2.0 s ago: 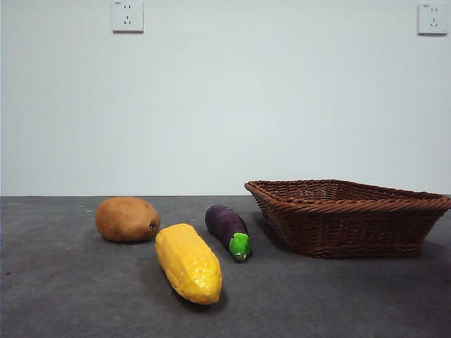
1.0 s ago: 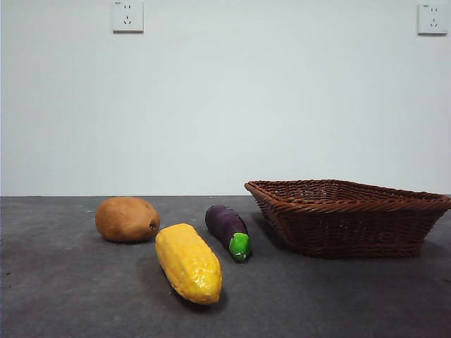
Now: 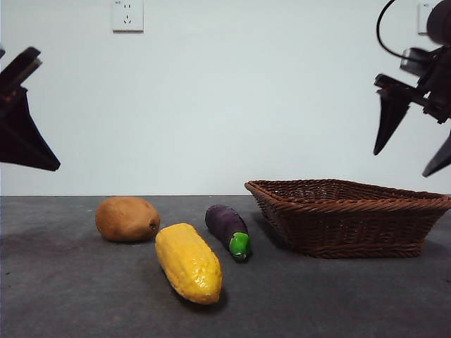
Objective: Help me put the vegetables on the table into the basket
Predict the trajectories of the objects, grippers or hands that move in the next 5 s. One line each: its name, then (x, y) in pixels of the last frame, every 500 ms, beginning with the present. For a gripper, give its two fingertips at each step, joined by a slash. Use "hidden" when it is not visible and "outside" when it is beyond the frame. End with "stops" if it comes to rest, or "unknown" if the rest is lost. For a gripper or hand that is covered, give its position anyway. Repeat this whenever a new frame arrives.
brown wicker basket: (348, 218) (348, 218) (348, 218) (349, 216) (360, 148) (365, 117) (364, 116) (364, 116) (361, 119) (343, 126) (307, 125)
yellow corn cob: (188, 263) (188, 263) (188, 263) (188, 263) (188, 263) (188, 263) (188, 263) (186, 257) (200, 184) (233, 74) (226, 105)
left gripper: (55, 170)/(59, 165) (52, 141)/(57, 136) (43, 151)/(50, 146) (82, 149)/(89, 145) (112, 200)/(158, 176) (122, 234)/(190, 219) (140, 256)/(216, 241) (149, 257)/(216, 247) (180, 184)/(221, 173) (214, 86)/(245, 60) (207, 114)/(236, 90)
right gripper: (376, 154)/(424, 175) (366, 176)/(415, 193) (362, 203)/(402, 209) (371, 205)/(380, 204) (388, 132)/(396, 131) (395, 100)/(403, 99) (395, 99)/(403, 98) (395, 99)/(403, 98) (390, 103)/(399, 101) (364, 111)/(374, 108) (313, 109)/(323, 105)

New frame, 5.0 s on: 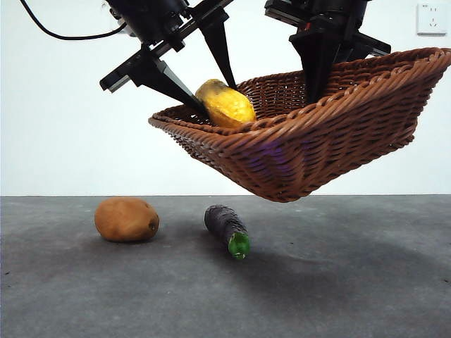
brown wicker basket: (305, 125) (331, 128) (382, 136) (377, 132) (375, 130) (374, 130) (348, 124) (334, 119) (339, 120) (376, 132) (384, 135)
yellow corn cob: (226, 106) (254, 135) (334, 143) (327, 137) (324, 135) (321, 136) (281, 132) (261, 129) (267, 130) (323, 142) (337, 144)
brown potato: (128, 219) (128, 219) (128, 219) (128, 219) (123, 220) (182, 122) (295, 54) (308, 77) (317, 107) (372, 124) (390, 127)
left gripper: (206, 115)/(235, 91) (169, 118)/(237, 75) (89, 161)/(163, 136) (85, 215)/(158, 192) (95, 236)/(148, 215) (165, 138)/(200, 110) (273, 83)/(324, 44) (272, 80)/(334, 40) (257, 61)/(326, 6) (198, 143)/(263, 120) (186, 227)/(250, 212)
right gripper: (311, 109)/(321, 105) (343, 113)/(352, 109) (421, 119)/(430, 117) (415, 114)/(424, 111) (413, 112)/(421, 109) (411, 113)/(419, 110) (371, 107)/(380, 104) (354, 101)/(363, 98) (358, 103)/(367, 100) (412, 114)/(420, 111) (427, 117)/(435, 114)

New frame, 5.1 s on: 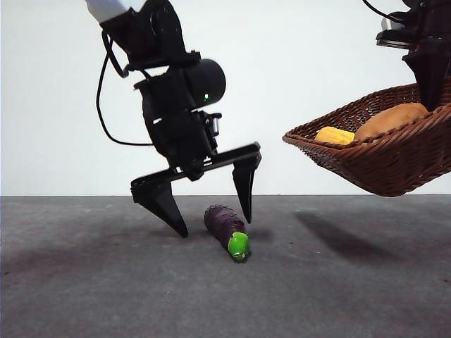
brown wicker basket: (385, 135) (384, 135) (375, 128) (340, 109) (317, 95) (342, 114) (355, 185) (353, 213) (352, 219) stops
yellow corn cob: (338, 144) (337, 143) (333, 140) hidden hidden (280, 119) (292, 178) (294, 201) (296, 204) stops
brown potato: (392, 127) (391, 126) (375, 117) (333, 98) hidden (330, 108) (336, 178) (337, 205) (340, 209) stops
purple eggplant with green stem: (228, 232) (216, 215) (227, 125) (283, 37) hidden hidden (336, 182) hidden hidden hidden hidden
left gripper: (185, 237)/(249, 223) (198, 216)/(233, 211) (216, 120)/(243, 115) (261, 47)/(299, 26) (244, 59)/(302, 24) outside outside outside outside outside outside
right gripper: (428, 117)/(435, 114) (427, 116)/(435, 113) (412, 110)/(421, 108) (363, 97)/(372, 95) (337, 89)/(347, 87) (366, 98)/(376, 96) (374, 170)/(382, 168) (374, 201)/(382, 199) (368, 186)/(417, 197) outside outside

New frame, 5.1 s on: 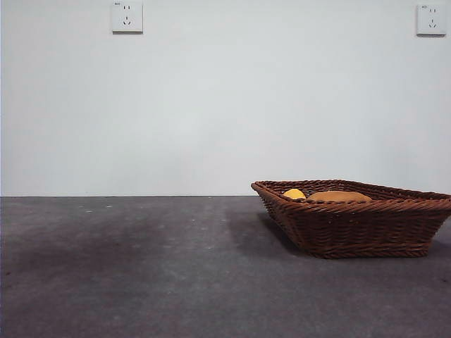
right gripper: outside outside outside outside (435, 34)/(450, 42) (408, 22)/(450, 30) (402, 15)/(450, 22) (402, 13)/(450, 20) (407, 10)/(450, 18) outside outside

